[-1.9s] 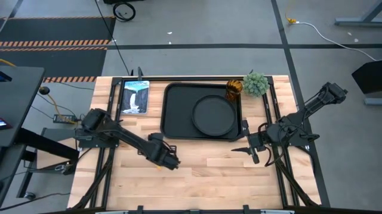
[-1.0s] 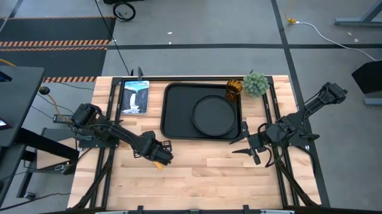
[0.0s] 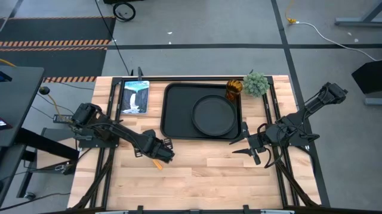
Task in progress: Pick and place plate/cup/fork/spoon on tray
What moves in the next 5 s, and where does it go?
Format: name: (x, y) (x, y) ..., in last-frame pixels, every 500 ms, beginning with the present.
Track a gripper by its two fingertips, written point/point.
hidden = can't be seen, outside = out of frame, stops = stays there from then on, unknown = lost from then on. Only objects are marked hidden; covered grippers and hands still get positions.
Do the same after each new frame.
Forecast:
fork with red-orange handle: hidden (157, 147) (157, 147) (157, 147) (158, 147) (158, 147) (157, 147) (156, 145) (162, 127) (180, 114) (187, 112)
robot's left gripper: (154, 148)/(160, 147) (152, 149)/(158, 148) (151, 149)/(157, 148) (152, 147)/(157, 146) (153, 147)/(157, 147) (155, 148)/(158, 148) (157, 147)/(157, 147) (156, 145)/(157, 145) (158, 128)/(159, 128) (181, 110)/(182, 110) (187, 112)/(187, 112)
robot's right gripper: (232, 152)/(229, 145) (232, 153)/(230, 146) (233, 154)/(230, 146) (233, 154)/(230, 147) (233, 155)/(230, 148) (234, 156)/(231, 149) (235, 158)/(231, 151) (238, 162)/(233, 155) stops

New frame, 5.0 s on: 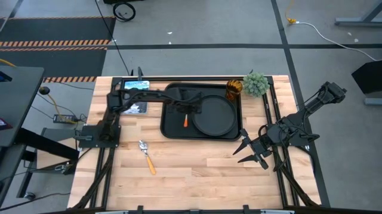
spoon with yellow-orange handle: (147, 157) (147, 157) (147, 157) (147, 157) (147, 157) (147, 157) (148, 157) (150, 157) (150, 153) (159, 131) (169, 110)
robot's left gripper: (187, 112)/(187, 112) (185, 113)/(188, 113) (175, 126)/(179, 128) (158, 140)/(159, 140) (155, 153)/(155, 154) (146, 160)/(149, 160) (147, 161)/(152, 160) (149, 161)/(151, 160) (150, 155)/(152, 154) (155, 136)/(157, 135) (169, 112)/(171, 111)

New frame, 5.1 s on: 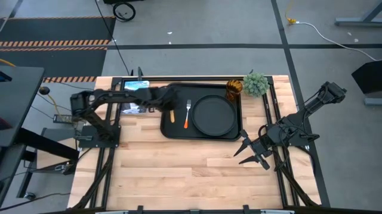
robot's left gripper: (171, 108)/(173, 108) (174, 112)/(176, 112) (173, 113)/(179, 115) (181, 109)/(185, 114) (194, 118)/(195, 125) (185, 126)/(184, 132) (167, 136)/(166, 140) (156, 133)/(155, 134) (153, 129)/(153, 130) (146, 132)/(145, 134) (141, 139)/(140, 141)
robot's right gripper: (239, 163)/(234, 157) (237, 162)/(233, 155) (235, 154)/(232, 147) (235, 131)/(235, 123) (237, 124)/(237, 118) (237, 115)/(238, 110) (242, 108)/(242, 106) stops

